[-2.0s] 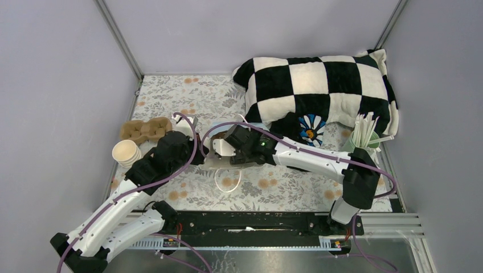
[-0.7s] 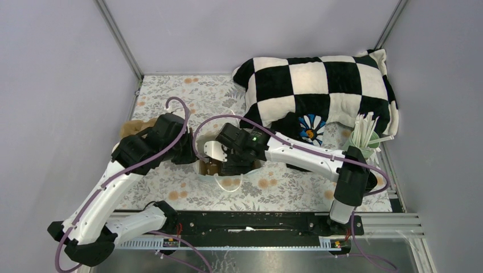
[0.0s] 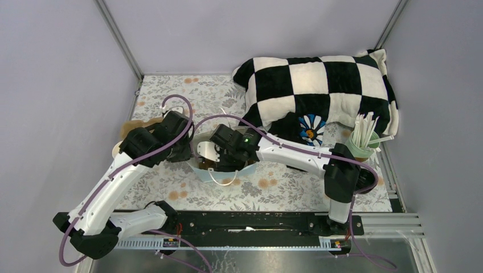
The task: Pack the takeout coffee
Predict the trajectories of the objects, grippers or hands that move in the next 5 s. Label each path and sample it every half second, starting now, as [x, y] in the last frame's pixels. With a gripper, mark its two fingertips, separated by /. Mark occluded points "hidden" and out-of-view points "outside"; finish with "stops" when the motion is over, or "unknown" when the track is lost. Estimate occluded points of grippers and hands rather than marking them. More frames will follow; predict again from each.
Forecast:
light blue paper bag: [224, 155] [223, 155] [222, 153] [222, 153] [220, 152] [221, 152] [221, 150] [220, 146] stops
robot's left gripper: [188, 155]/[188, 155] [186, 151]/[186, 151] [185, 148]/[185, 148] [187, 146]/[187, 146] [187, 143]/[187, 143] [191, 138]/[191, 138] [192, 140]/[192, 140] [191, 140]/[191, 140] [179, 142]/[191, 141] [166, 130]/[192, 128] [158, 126]/[186, 126]
robot's right gripper: [233, 171]/[233, 153] [230, 170]/[230, 153] [226, 167]/[228, 150] [231, 172]/[235, 151] [230, 171]/[238, 149] [222, 168]/[234, 145] [217, 168]/[227, 146] [238, 151]/[255, 130] [295, 102]/[322, 97] [348, 118]/[363, 121] [360, 120]/[371, 122]

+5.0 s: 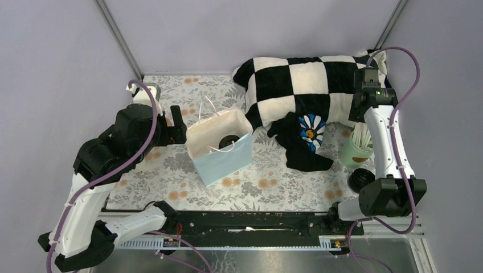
white wrapped straw: [365, 133] [365, 133] [367, 131] [368, 129] [368, 131] [351, 142] [349, 142] hidden hidden hidden hidden
robot's left gripper: [158, 127]/[186, 126] [158, 125]/[186, 126] [160, 123]/[188, 124] [160, 121]/[188, 121] [156, 124]/[184, 123] [156, 130]/[184, 129] [160, 128]/[188, 130] [164, 127]/[191, 129] [163, 125]/[191, 127] [157, 121]/[186, 122] [157, 116]/[187, 115]
robot's right gripper: [359, 121]/[371, 123] [361, 122]/[365, 123] [370, 119]/[370, 119] [379, 106]/[379, 106] [380, 113]/[380, 113] [362, 135]/[373, 138] [354, 132]/[366, 136] [314, 143]/[334, 132] [325, 147]/[339, 134] [328, 135]/[328, 135] [298, 99]/[298, 99]

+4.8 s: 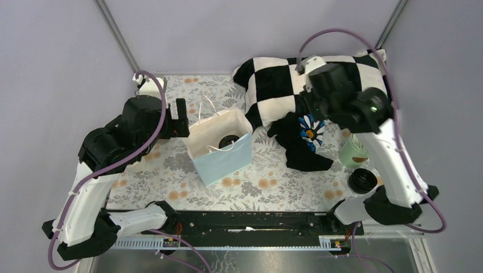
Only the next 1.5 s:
robot's left gripper: [158, 119]/[187, 119] [144, 114]/[173, 108] [140, 117]/[167, 108] [142, 102]/[170, 93]
robot's right gripper: [315, 107]/[315, 107] [231, 101]/[231, 101] [205, 130]/[211, 127] [252, 90]/[277, 88]

